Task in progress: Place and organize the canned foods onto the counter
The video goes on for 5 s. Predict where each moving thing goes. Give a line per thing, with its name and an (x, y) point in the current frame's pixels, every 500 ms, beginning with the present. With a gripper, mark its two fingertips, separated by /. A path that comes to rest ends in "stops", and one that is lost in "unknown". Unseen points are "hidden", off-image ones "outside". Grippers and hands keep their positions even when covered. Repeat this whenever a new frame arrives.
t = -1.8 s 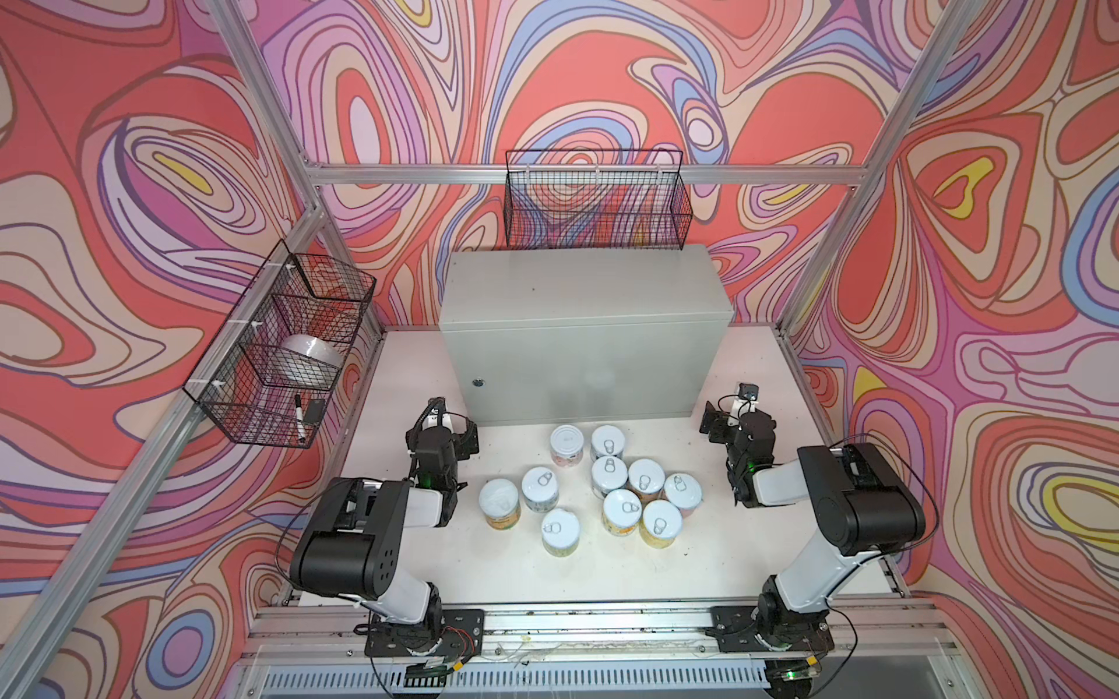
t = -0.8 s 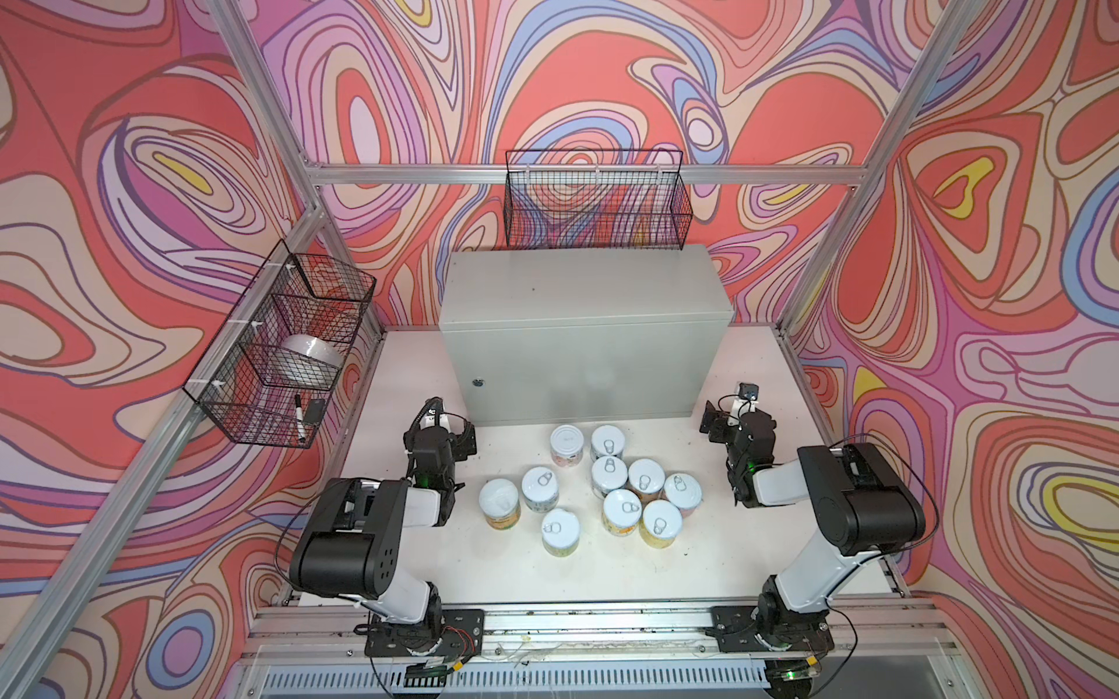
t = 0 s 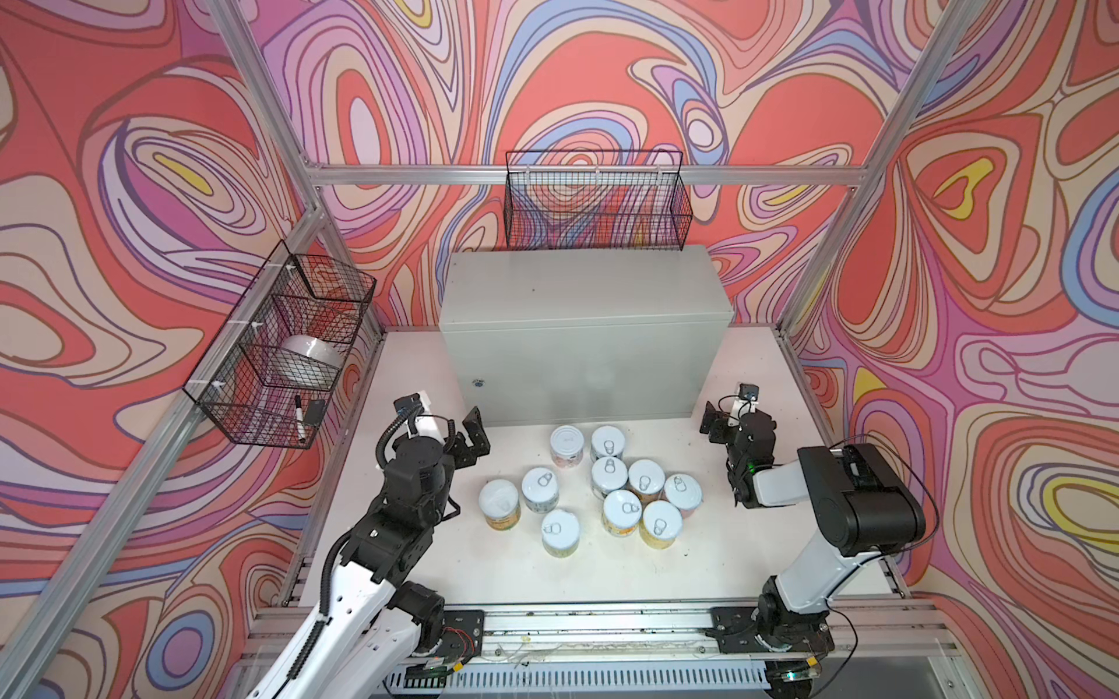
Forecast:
orange-yellow can with plastic lid: (500, 503) (500, 503) (500, 503) (504, 500) (511, 494) (514, 488) (508, 479) (497, 463) (487, 398) (484, 320) (484, 294)
robot's left gripper: (427, 422)/(476, 409) (456, 497)/(499, 491) (474, 512)/(519, 514) (485, 494)/(530, 496) (494, 480)/(535, 480) (498, 475)/(532, 475) (497, 475)/(531, 475) (479, 453)/(518, 454) (481, 386)/(525, 394) (468, 305)/(513, 310) (467, 274)/(507, 274)
robot's right gripper: (708, 403)/(747, 408) (708, 403)/(747, 408) (708, 403)/(747, 408) (708, 403)/(747, 408) (708, 403)/(747, 408) (710, 402)/(751, 407) (702, 371)/(740, 381) (651, 385)/(688, 385) (630, 392)/(668, 388) (633, 368)/(673, 366) (639, 352)/(679, 352)

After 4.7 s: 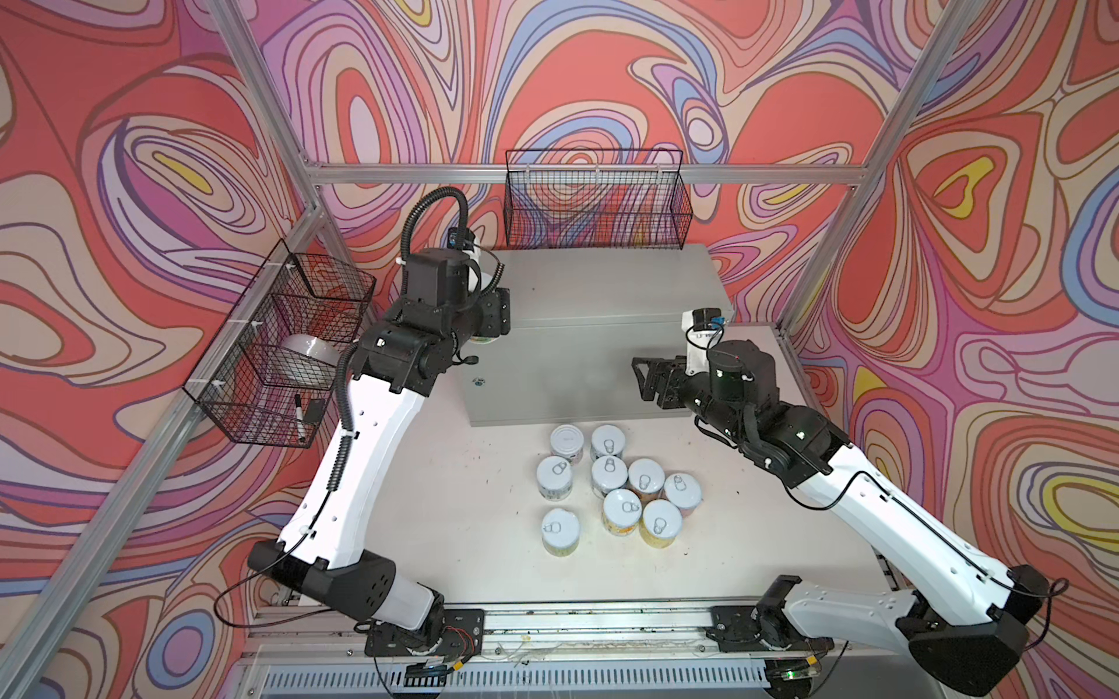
orange-yellow can with plastic lid: (483, 309) (484, 287) (481, 281) (481, 280) (479, 280) (475, 274) (472, 263) stops
robot's left gripper: (463, 295)/(507, 297) (468, 270)/(508, 269) (463, 267)/(501, 265) (458, 266)/(506, 265) (453, 280)/(503, 279) (458, 284)/(493, 283) (458, 280)/(493, 279) (456, 278)/(499, 278) (435, 326)/(489, 326) (503, 454)/(549, 473) (535, 510)/(573, 546)
robot's right gripper: (634, 361)/(674, 360) (637, 349)/(678, 349) (627, 346)/(673, 346) (622, 348)/(668, 347) (614, 349)/(660, 347) (610, 348)/(655, 346) (610, 348)/(655, 347) (610, 350)/(655, 348) (612, 350)/(657, 346) (614, 383)/(657, 375) (606, 393)/(647, 383)

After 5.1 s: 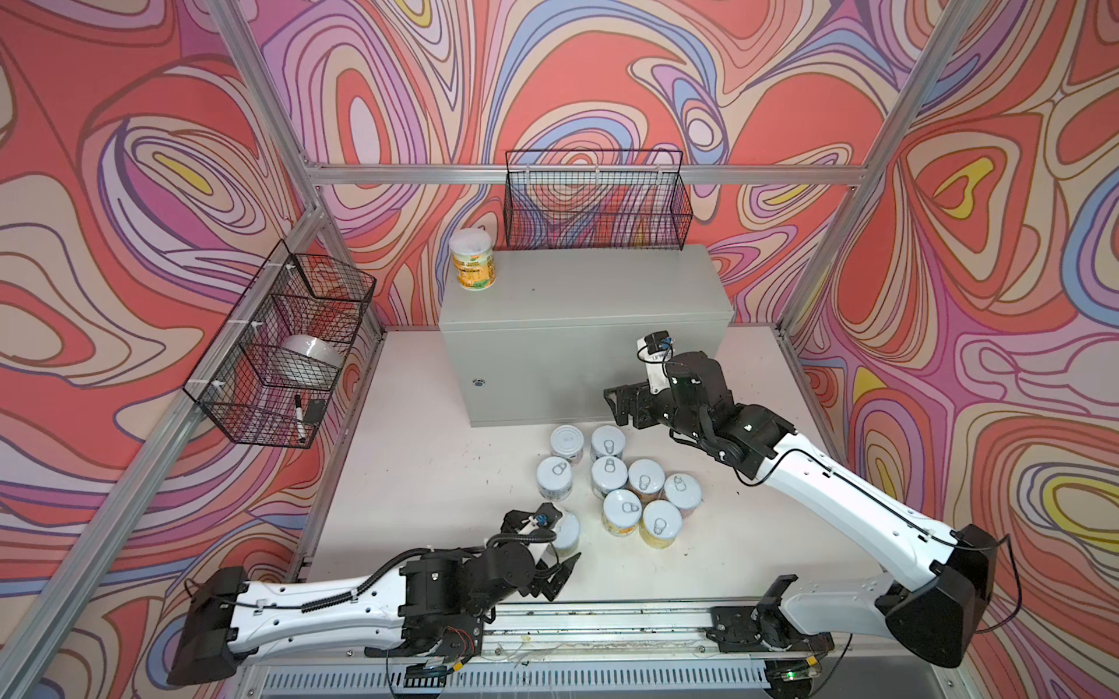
yellow-green pull-tab can: (559, 531) (559, 531) (558, 528) (561, 517) (551, 512) (541, 506) (528, 466) (479, 366) (469, 317) (470, 299) (468, 296)
robot's left gripper: (541, 515)/(578, 553) (536, 523)/(574, 554) (536, 516)/(574, 540) (541, 508)/(577, 524) (533, 500)/(569, 513) (531, 501)/(561, 513) (519, 458)/(555, 471) (462, 355)/(506, 361) (457, 324)/(496, 326) (460, 297)/(498, 300) (455, 298)/(492, 300)
robot's right gripper: (605, 393)/(645, 383) (603, 395)/(643, 386) (602, 397)/(642, 387) (601, 400)/(640, 391) (599, 402)/(637, 394) (599, 402)/(637, 394) (605, 393)/(644, 386) (612, 359)/(652, 353) (616, 339)/(659, 333) (620, 334)/(663, 328) (622, 333)/(666, 327)

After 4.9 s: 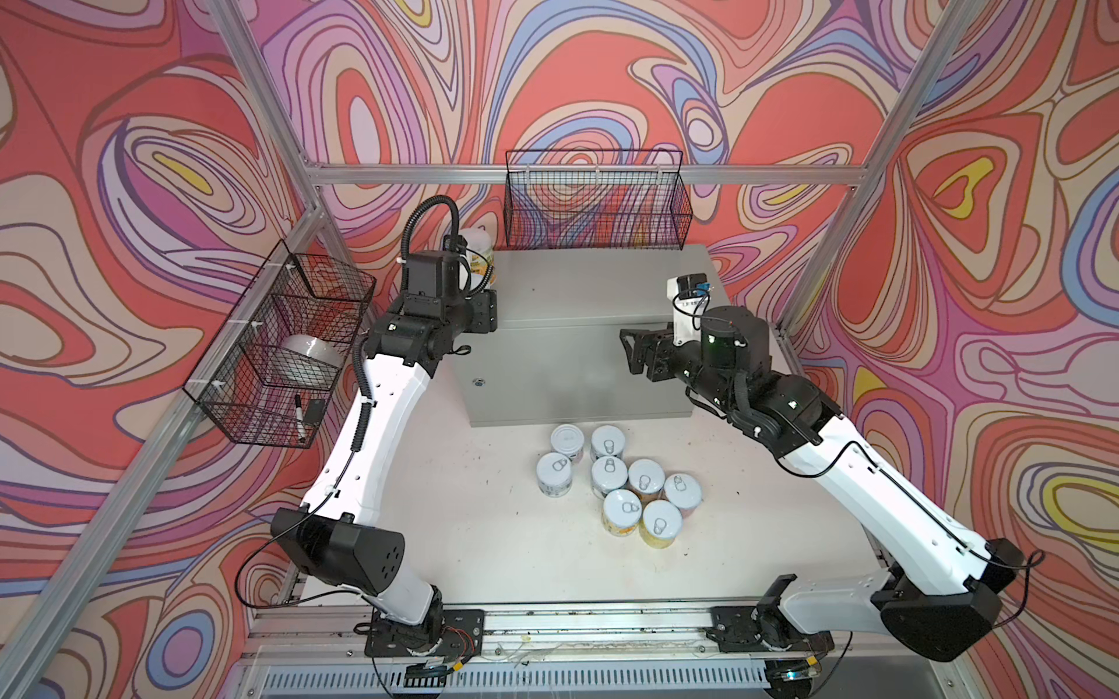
robot's left gripper: (456, 299)/(493, 301) (454, 291)/(491, 292) (454, 284)/(491, 285) (449, 284)/(493, 285) (436, 279)/(490, 281) (425, 269)/(484, 273) (480, 384)/(530, 393) (510, 444)/(556, 465) (503, 488)/(546, 504) (520, 483)/(561, 498) (538, 473)/(574, 485)
robot's right gripper: (622, 333)/(666, 327) (623, 332)/(667, 326) (624, 332)/(669, 327) (624, 333)/(669, 327) (624, 334)/(669, 328) (622, 334)/(665, 328) (620, 380)/(660, 373) (615, 437)/(655, 430) (618, 448)/(660, 441) (613, 450)/(654, 442) (612, 451)/(651, 443)

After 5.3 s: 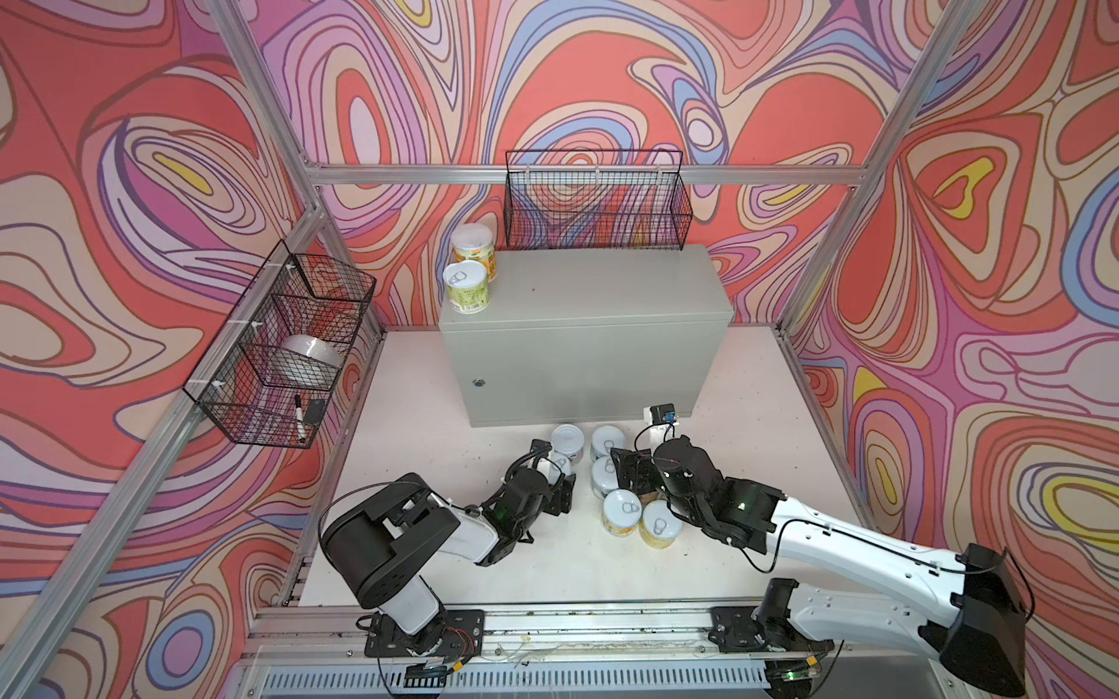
pale blue pull-tab can: (554, 472) (555, 467) (549, 469) (544, 449) (547, 381) (566, 322) (556, 304) (546, 289) (537, 285) stops
robot's left gripper: (541, 467)/(575, 477) (545, 461)/(575, 469) (538, 468)/(568, 477) (532, 446)/(564, 458) (532, 376)/(571, 389) (550, 317)/(592, 329) (535, 279)/(575, 288) (520, 284)/(559, 289) (515, 281)/(556, 285) (509, 269)/(561, 273) (469, 256)/(527, 258)
robot's right gripper: (612, 451)/(652, 443) (611, 452)/(650, 444) (608, 453)/(648, 445) (602, 444)/(642, 436) (604, 419)/(645, 410) (630, 389)/(676, 384) (635, 362)/(683, 360) (616, 352)/(660, 349) (606, 343)/(648, 340) (599, 336)/(635, 331) (575, 317)/(605, 310)

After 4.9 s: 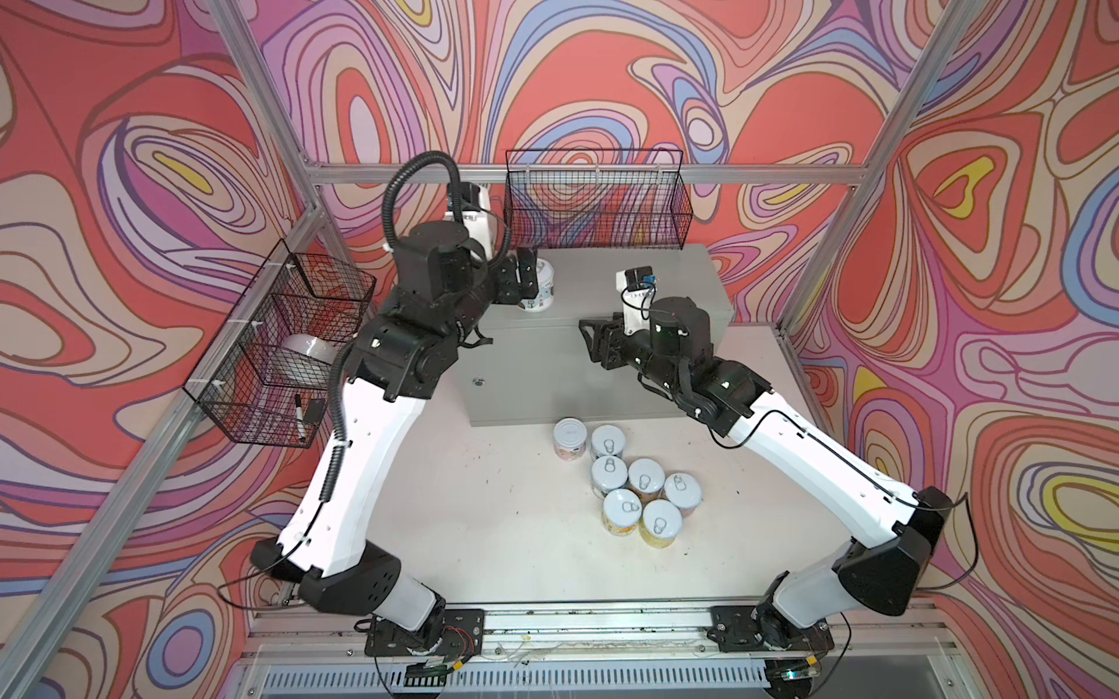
pale blue pull-tab can: (533, 283) (533, 283) (533, 282) (530, 274) (524, 266) (520, 260) stops
robot's left gripper: (480, 248)/(536, 249) (453, 332)/(509, 336) (469, 395)/(518, 398) (465, 397)/(514, 401) (467, 397)/(516, 402) (466, 405)/(517, 411) (462, 412)/(513, 416) (490, 435)/(535, 439) (519, 459)/(559, 470) (532, 454)/(571, 466) (551, 430)/(588, 440)
robot's right gripper: (581, 323)/(612, 317) (552, 312)/(581, 305) (536, 298)/(564, 292) (523, 285)/(551, 279) (517, 275)/(544, 269) (514, 263)/(539, 259) (515, 261)/(543, 258) (572, 263)/(605, 257) (608, 374)/(643, 369) (626, 387)/(662, 383) (632, 392)/(668, 388)

